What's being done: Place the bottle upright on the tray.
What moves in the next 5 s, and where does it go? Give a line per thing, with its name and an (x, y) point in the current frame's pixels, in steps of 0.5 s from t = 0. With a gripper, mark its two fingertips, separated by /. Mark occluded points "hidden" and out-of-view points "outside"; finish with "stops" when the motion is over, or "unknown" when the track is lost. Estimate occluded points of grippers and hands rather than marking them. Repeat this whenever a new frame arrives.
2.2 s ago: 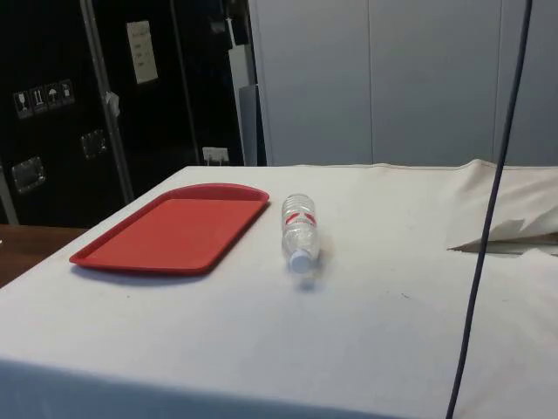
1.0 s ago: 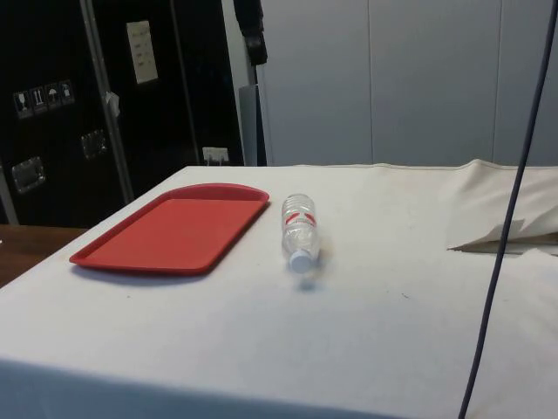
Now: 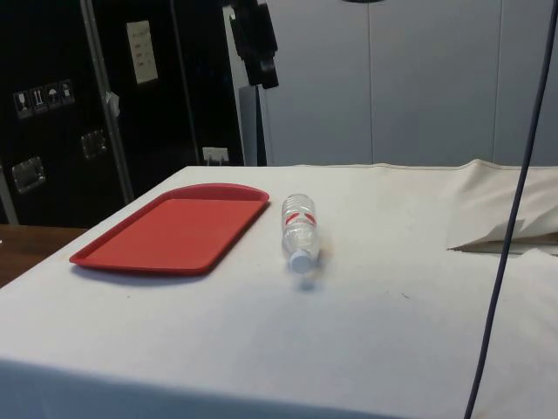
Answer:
black two-finger gripper: (255, 84)/(270, 86) (250, 96)/(271, 100) (245, 107)/(273, 112) (241, 118)/(274, 124) (235, 124)/(275, 131) (230, 130)/(276, 137) (225, 134)/(277, 142) (224, 137)/(278, 143) (222, 140)/(279, 144) (222, 145)/(280, 146) (223, 154)/(283, 153)

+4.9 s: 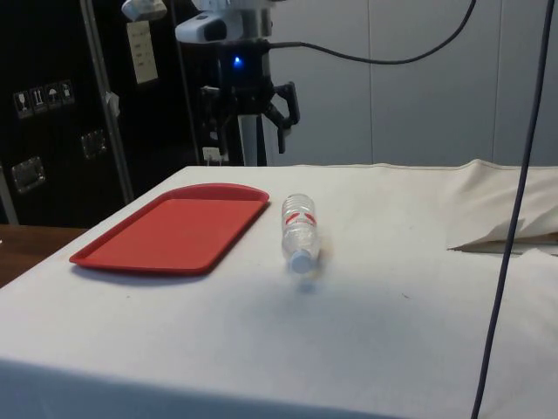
black two-finger gripper: (222, 154)/(282, 153) (227, 157)/(287, 154) (231, 159)/(292, 154) (237, 158)/(297, 153) (242, 157)/(302, 152) (247, 159)/(307, 154) (248, 163)/(309, 160) (252, 180)/(312, 177) (255, 202)/(314, 197) (258, 206)/(315, 201) (259, 200)/(315, 196)

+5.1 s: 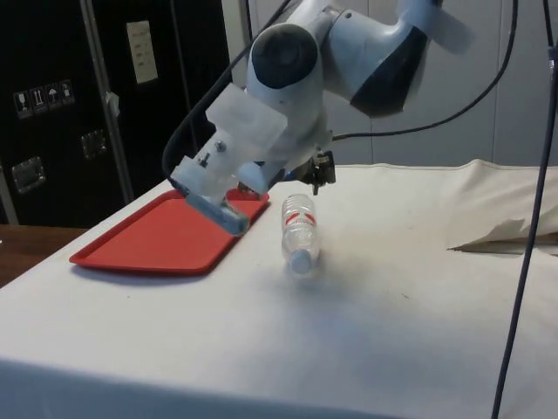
black two-finger gripper: (259, 199)/(315, 195) (266, 203)/(321, 201) (268, 205)/(322, 203) (271, 212)/(325, 211) (274, 217)/(327, 219) (276, 215)/(329, 217) (276, 220)/(329, 223) (273, 228)/(326, 231) (271, 233)/(324, 236) (272, 234)/(322, 237) (282, 235)/(311, 237)

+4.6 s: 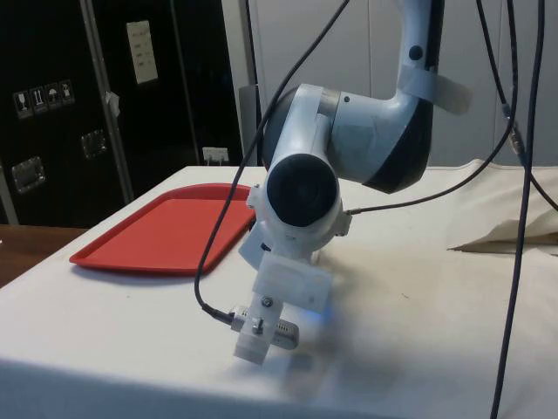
clear plastic water bottle: (299, 230) hidden hidden hidden hidden (286, 187) (282, 180) (278, 174) (274, 169) (269, 164) (262, 160)
black two-finger gripper: (272, 234)/(322, 237) (284, 235)/(308, 237) (286, 224)/(303, 225) (284, 211)/(301, 212) (281, 200)/(298, 200) (278, 190)/(295, 190) (272, 185)/(290, 184) (269, 182)/(288, 181) (267, 178)/(286, 178) (262, 175)/(282, 175) (256, 173)/(276, 172)

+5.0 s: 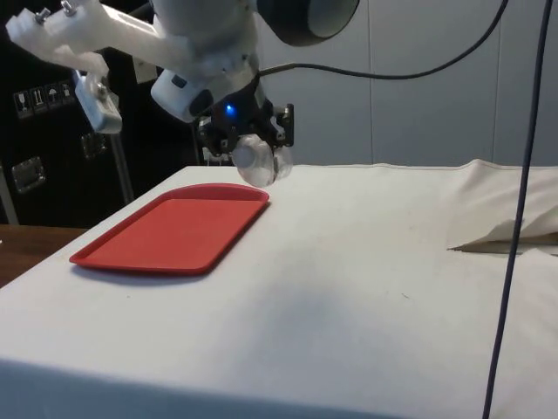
clear plastic water bottle: (262, 160) (256, 157) (248, 155) (238, 153) (227, 152) (209, 153) (192, 154) (179, 153) (172, 148) (166, 145) (161, 142)
black two-finger gripper: (256, 173)/(276, 172) (249, 170)/(269, 169) (242, 167)/(262, 166) (230, 163)/(249, 163) (217, 160)/(235, 160) (199, 157)/(217, 158) (182, 155)/(198, 156) (168, 150)/(184, 152) (161, 142)/(177, 144) (156, 138)/(171, 139) (151, 133)/(165, 135)

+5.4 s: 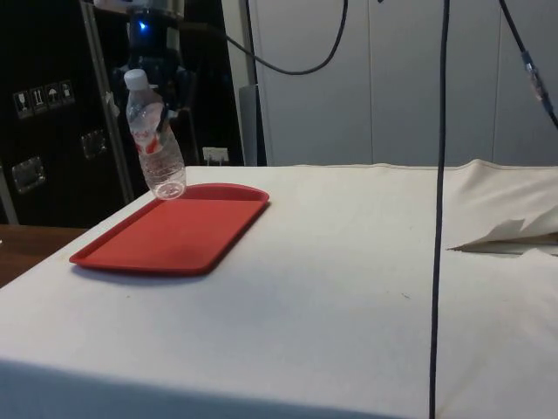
clear plastic water bottle: (156, 140) (159, 139) (166, 137) (172, 141) (176, 148) (176, 152) (178, 155) (180, 159) (180, 160) (179, 164) (174, 170)
black two-finger gripper: (146, 129)/(160, 131) (149, 128)/(163, 130) (156, 126)/(169, 128) (162, 130)/(175, 133) (166, 136)/(179, 139) (167, 141)/(180, 143) (168, 143)/(181, 146) (170, 148)/(183, 150) (170, 148)/(183, 151) (169, 153)/(182, 155) (165, 159)/(178, 161)

